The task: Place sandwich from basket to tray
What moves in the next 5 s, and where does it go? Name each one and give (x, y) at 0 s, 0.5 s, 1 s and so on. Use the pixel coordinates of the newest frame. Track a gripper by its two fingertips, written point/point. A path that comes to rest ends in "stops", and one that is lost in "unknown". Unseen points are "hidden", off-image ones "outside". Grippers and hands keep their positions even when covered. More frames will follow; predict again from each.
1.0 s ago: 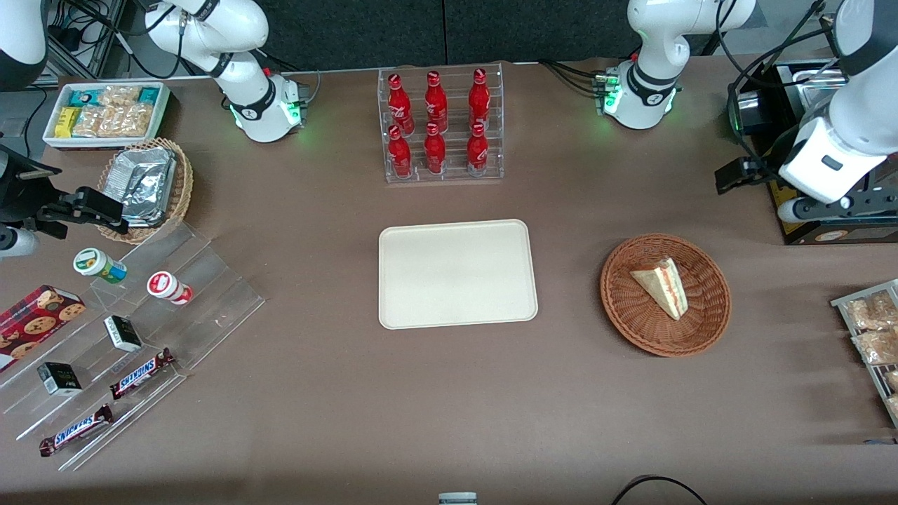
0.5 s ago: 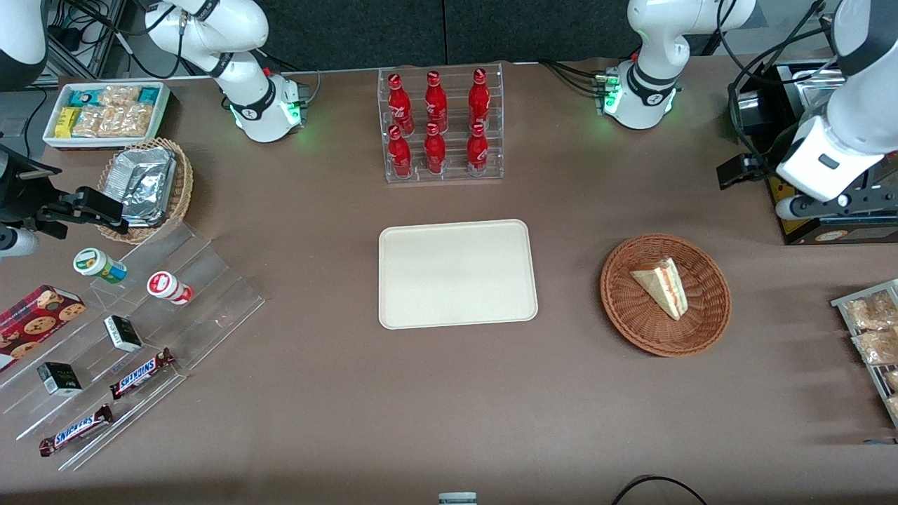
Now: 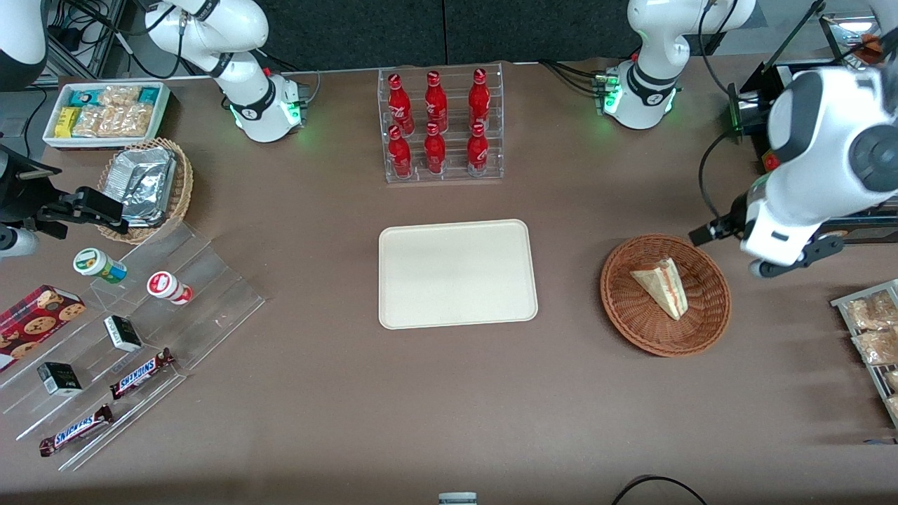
triangular sandwich: (662, 286) (662, 286) (662, 286) (662, 286) (656, 285) (628, 281) (600, 276) (554, 275) (493, 273) (470, 272) (470, 273)
gripper: (697, 240)/(741, 222) (679, 283)/(714, 259) (662, 286)/(693, 263) (656, 286)/(685, 264) (652, 283)/(676, 263) (657, 275)/(666, 267) (628, 262)/(633, 258) (548, 254)/(554, 252) (487, 252)/(494, 251) (466, 254)/(472, 253) (469, 258)/(475, 258)

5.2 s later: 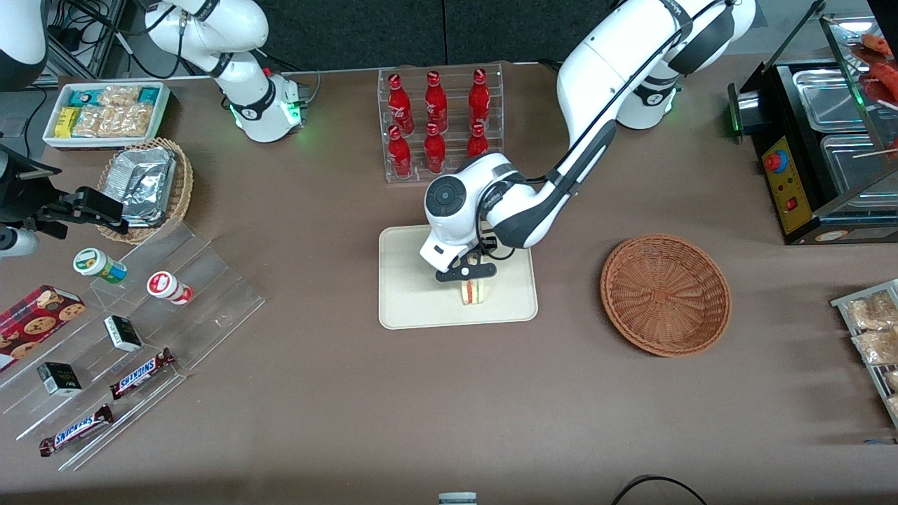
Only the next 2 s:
gripper: (467, 259)/(476, 258) (454, 263)/(489, 257) (480, 279)/(522, 266) (568, 289)/(612, 276) (663, 243)/(714, 236)

